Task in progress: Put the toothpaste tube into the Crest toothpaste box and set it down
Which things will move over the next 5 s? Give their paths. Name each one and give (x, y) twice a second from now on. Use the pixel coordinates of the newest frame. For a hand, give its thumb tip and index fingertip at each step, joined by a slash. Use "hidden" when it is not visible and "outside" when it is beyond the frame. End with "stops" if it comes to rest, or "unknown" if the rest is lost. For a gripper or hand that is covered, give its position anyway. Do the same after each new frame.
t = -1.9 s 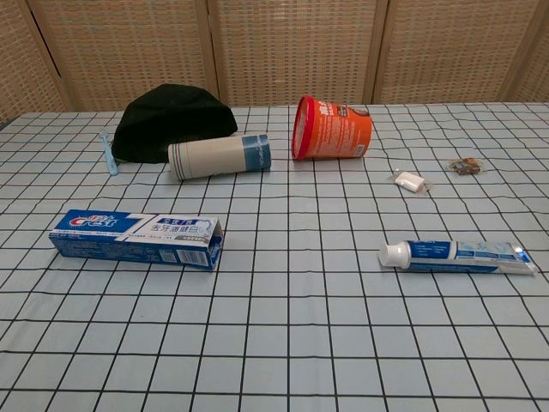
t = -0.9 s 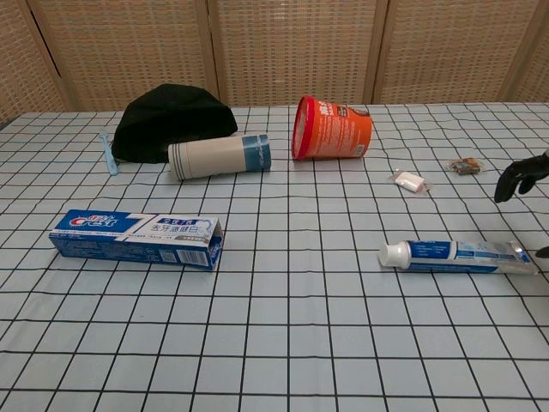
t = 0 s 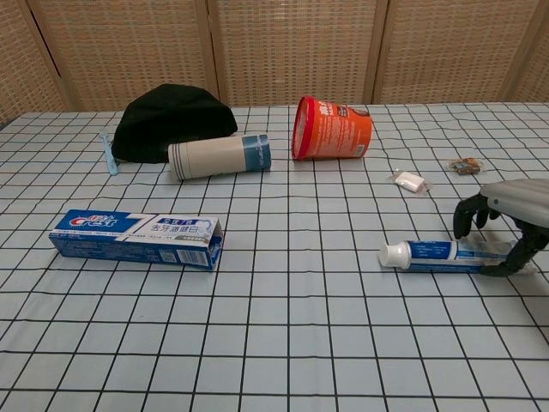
toothpaste tube: (457, 257) (456, 255) (467, 238) (478, 226) (485, 213) (490, 203) (489, 168) (499, 54) hidden hidden hidden
blue Crest toothpaste box: (137, 239) (137, 239) (137, 239) (137, 239) (137, 239) (134, 244) (162, 202) (232, 129) (268, 108) (281, 105) (295, 103)
left robot hand: outside outside outside outside (103, 256)/(155, 197) (113, 261)/(142, 221) (145, 229)/(159, 182) (218, 170)/(218, 112) (254, 150)/(251, 93) (269, 146)/(264, 91) (280, 148)/(276, 89)
right robot hand: (480, 271)/(457, 237) (470, 270)/(455, 239) (479, 252)/(465, 223) (497, 238)/(484, 210) (510, 222)/(497, 196) (515, 209)/(502, 182) (520, 172)/(506, 144) outside outside outside outside

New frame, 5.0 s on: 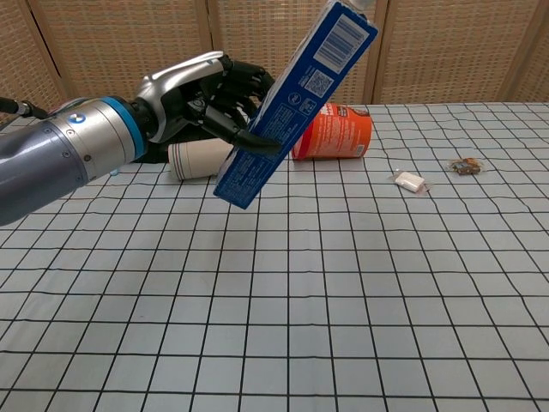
toothpaste tube: hidden (410, 5) (409, 26) hidden hidden hidden hidden hidden hidden hidden hidden
blue Crest toothpaste box: (295, 103) (304, 102) (318, 107) (330, 115) (319, 80) (294, 51) (224, 107) (185, 176) (194, 216) (210, 236) (214, 240)
left robot hand: (280, 148)/(276, 89) (286, 148)/(283, 89) (297, 152)/(294, 92) (311, 143)/(307, 93) (307, 89)/(301, 58) (286, 54)/(280, 26) (216, 115)/(218, 79) (178, 188)/(184, 149) (190, 229)/(194, 192) (201, 232)/(209, 180) (145, 197)/(154, 102)

